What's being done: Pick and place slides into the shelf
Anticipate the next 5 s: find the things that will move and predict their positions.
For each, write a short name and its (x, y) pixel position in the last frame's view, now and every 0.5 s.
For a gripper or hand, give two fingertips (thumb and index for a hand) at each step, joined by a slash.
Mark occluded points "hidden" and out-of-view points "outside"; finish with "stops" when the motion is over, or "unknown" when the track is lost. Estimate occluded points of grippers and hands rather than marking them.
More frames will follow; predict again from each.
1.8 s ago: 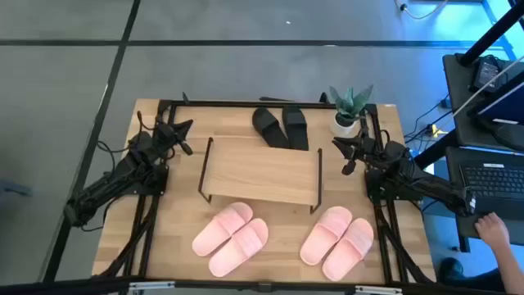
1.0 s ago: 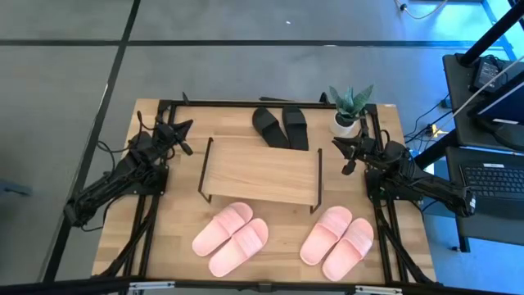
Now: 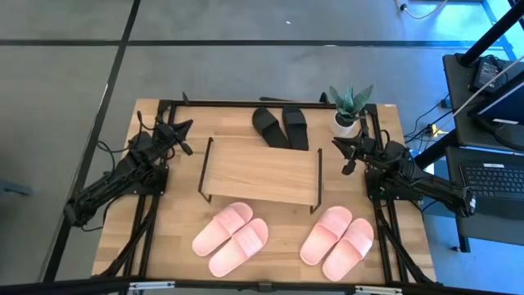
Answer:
robot's right gripper: (333, 140)/(334, 138) (333, 140)/(334, 138) (333, 140)/(334, 137) (333, 140)/(334, 137) (332, 142)/(335, 134) (335, 142)/(338, 131) (338, 137)/(341, 127) (338, 137)/(341, 127) (338, 137)/(341, 127) (340, 134)/(343, 124) (357, 107)/(365, 96)

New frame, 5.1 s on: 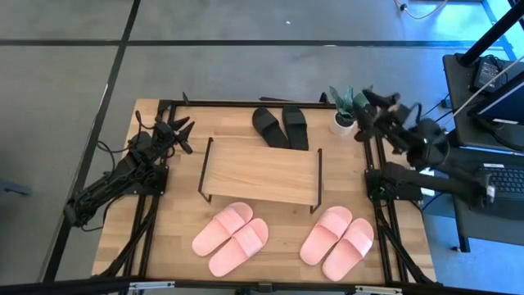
black slide sandal: (296, 129) (296, 129) (296, 129) (296, 129) (296, 129) (296, 129) (298, 120) (303, 99) (304, 101) (299, 136) (293, 166)
hand on the right: outside (360, 288)/(363, 271) (346, 286)/(344, 270) (330, 289)/(327, 273) (322, 287)/(319, 270) (321, 286)/(319, 272) (322, 287)/(320, 277) outside outside outside outside
robot's right gripper: (350, 100)/(360, 88) (308, 73)/(318, 59) (301, 109)/(303, 95) (294, 126)/(292, 113) (292, 127)/(290, 115) (292, 121)/(291, 113) (293, 119)/(293, 118) (298, 83)/(298, 82) (312, 85)/(313, 84) (299, 126)/(299, 125) (297, 152)/(297, 151)

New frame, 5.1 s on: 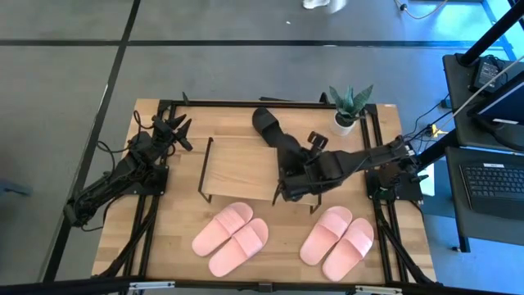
black slide sandal: (291, 167) (278, 170) (282, 173) (285, 172) (290, 172) (303, 172) (303, 173) (304, 174) stops
wooden shelf with black legs: (260, 171) (260, 171) (260, 171) (260, 171) (260, 171) (271, 169) stops
robot's right gripper: (293, 154)/(294, 153) (282, 155)/(282, 155) (284, 159)/(285, 159) (288, 159)/(288, 158) (292, 155)/(293, 154) (302, 165)/(302, 164) (301, 165)/(301, 164) (302, 166)/(302, 166) (302, 174)/(305, 167) (292, 176)/(297, 162) (296, 163)/(303, 148)

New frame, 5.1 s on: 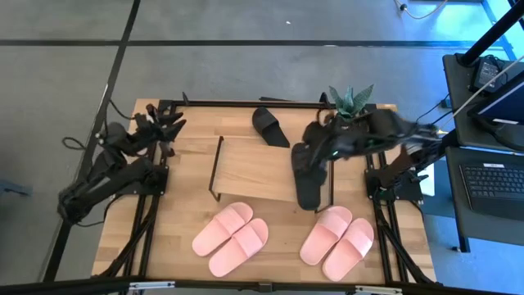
robot's left gripper: (185, 114)/(187, 120) (228, 127)/(229, 134) (261, 149)/(261, 156) (283, 163)/(283, 169) (290, 165)/(291, 171) (289, 165)/(290, 171) (291, 164)/(292, 170) (292, 164)/(293, 170) (292, 167)/(294, 173) (291, 171)/(292, 177) (294, 175)/(295, 181)
robot's right gripper: (301, 159)/(307, 144) (330, 164)/(335, 151) (346, 175)/(350, 162) (344, 181)/(348, 169) (340, 182)/(344, 169) (336, 179)/(340, 167) (327, 178)/(330, 165) stops

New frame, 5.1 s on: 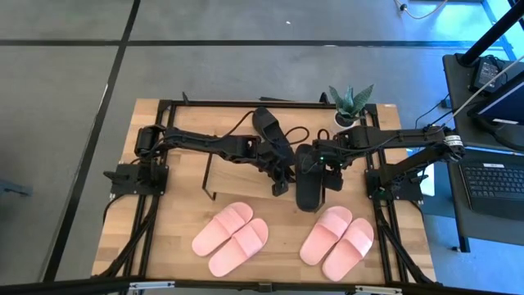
black slide sandal: (271, 129) (271, 129) (271, 129) (271, 129) (271, 129) (271, 129) (271, 129) (272, 129) (272, 129) (278, 129) (277, 96)
robot's left gripper: (294, 175)/(295, 181) (289, 176)/(290, 182) (271, 142)/(273, 148) (249, 105)/(252, 110) (233, 81)/(236, 86) (230, 69)/(234, 73) (234, 72)/(237, 76) stops
robot's right gripper: (326, 176)/(329, 163) (329, 176)/(333, 163) (329, 159)/(333, 146) (316, 117)/(322, 105) (301, 90)/(307, 80) (283, 89)/(287, 79) (274, 107)/(276, 96) (275, 125)/(273, 114) (275, 123)/(274, 116) (276, 120)/(276, 119) (277, 81)/(278, 80)

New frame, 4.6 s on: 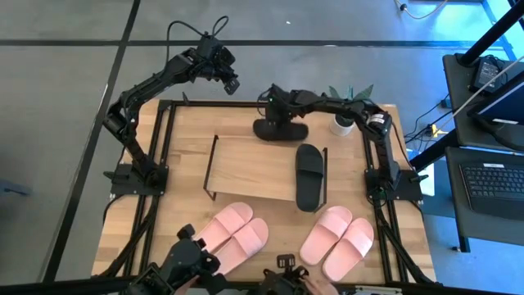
black slide sandal: (280, 129) (276, 88) (276, 110) (275, 133) (275, 156) (275, 162) (275, 168) (274, 174) (277, 175) stops
robot's right gripper: (277, 117)/(277, 116) (280, 76)/(281, 76) (286, 94)/(287, 93) (288, 127)/(288, 126) (289, 150)/(290, 150) (290, 167)/(291, 167) (288, 168)/(289, 168) (289, 168)/(290, 168) (293, 170)/(293, 170) stops

